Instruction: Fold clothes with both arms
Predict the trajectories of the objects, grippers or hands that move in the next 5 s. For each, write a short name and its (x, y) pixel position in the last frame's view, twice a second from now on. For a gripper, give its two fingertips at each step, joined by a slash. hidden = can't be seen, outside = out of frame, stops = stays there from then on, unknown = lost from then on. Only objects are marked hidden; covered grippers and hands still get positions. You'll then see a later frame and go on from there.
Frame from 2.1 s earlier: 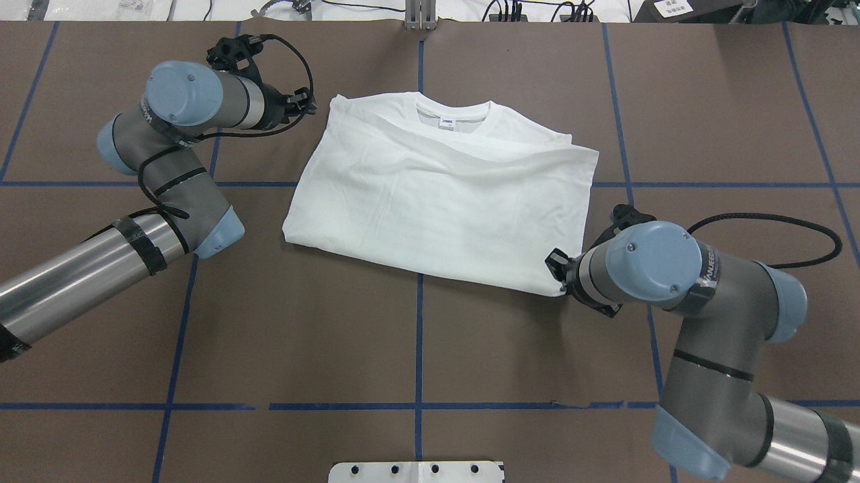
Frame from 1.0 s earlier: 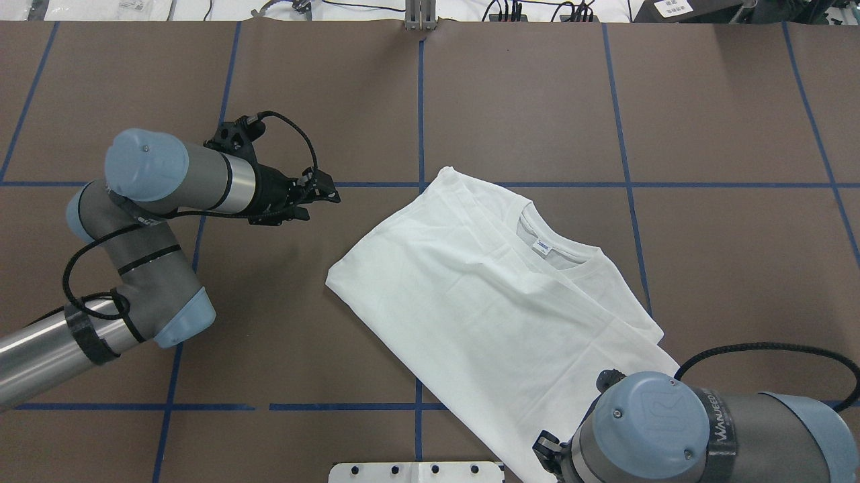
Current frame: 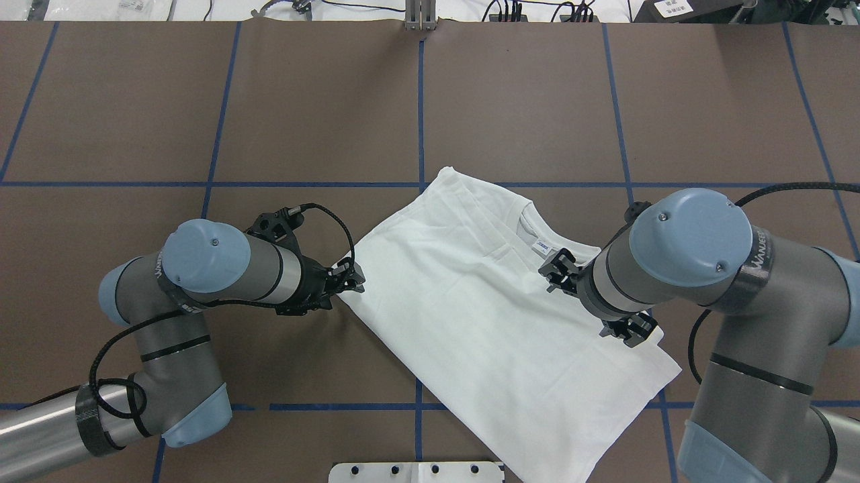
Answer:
white T-shirt: (508, 325) (508, 325) (505, 321) (480, 300) (445, 246) stops
robot's left gripper: (330, 302)/(361, 286) (335, 300)/(357, 289) (339, 276)/(341, 275) (334, 192)/(336, 191) (350, 120)/(352, 119) (349, 111)/(367, 104) (346, 111)/(370, 101) (343, 113)/(367, 103) (338, 117)/(363, 107) (333, 121)/(357, 112) (334, 124)/(358, 115)
robot's right gripper: (554, 292)/(602, 331) (550, 283)/(598, 322) (550, 282)/(598, 323) (544, 287)/(592, 327) (530, 293)/(577, 331) (518, 302)/(564, 336) (515, 318)/(560, 351) (515, 330)/(558, 363) (511, 329)/(550, 362) (521, 331)/(532, 340) (523, 346)/(524, 347)

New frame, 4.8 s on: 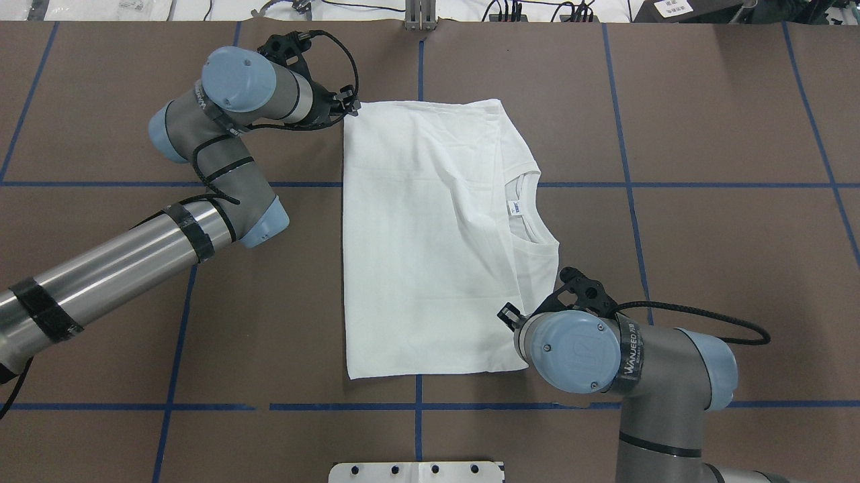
white T-shirt: (441, 239) (445, 247) (450, 256) (454, 264) (454, 264) (454, 264) (454, 267) (452, 282) (449, 266) (454, 244) (455, 230)
robot's left gripper: (332, 121)/(356, 112) (330, 159)/(354, 147) (340, 284)/(367, 267) (352, 382)/(381, 364) (345, 402)/(374, 385) (353, 403)/(367, 394) (363, 392)/(363, 392) (366, 398)/(367, 398) (365, 331)/(366, 330) (367, 226)/(368, 225) (368, 180)/(369, 180)
robot's right gripper: (525, 335)/(526, 336) (525, 362)/(526, 363) (535, 368)/(536, 369) (533, 369)/(534, 370) (530, 369)/(532, 370) (529, 369)/(531, 370) (529, 369)/(530, 370) (530, 373)/(531, 374) (538, 327)/(539, 328) (532, 235)/(533, 236) (521, 184)/(522, 185)

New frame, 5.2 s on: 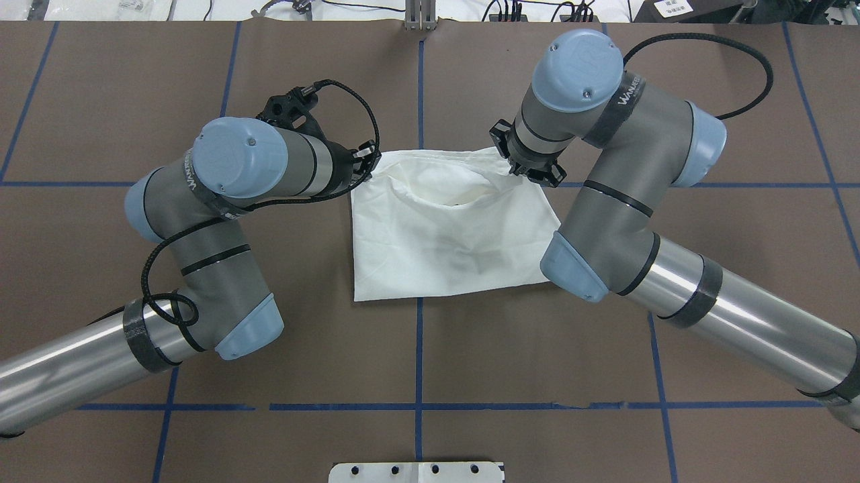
robot's left gripper: (366, 175)/(367, 175) (341, 140)/(347, 137) (298, 113)/(329, 101) (223, 103)/(255, 105) (81, 88)/(112, 102) outside outside outside outside outside outside
robot's right gripper: (515, 172)/(516, 174) (517, 137)/(534, 149) (556, 101)/(599, 121) (645, 92)/(693, 104) (781, 103)/(830, 109) outside outside outside outside stops

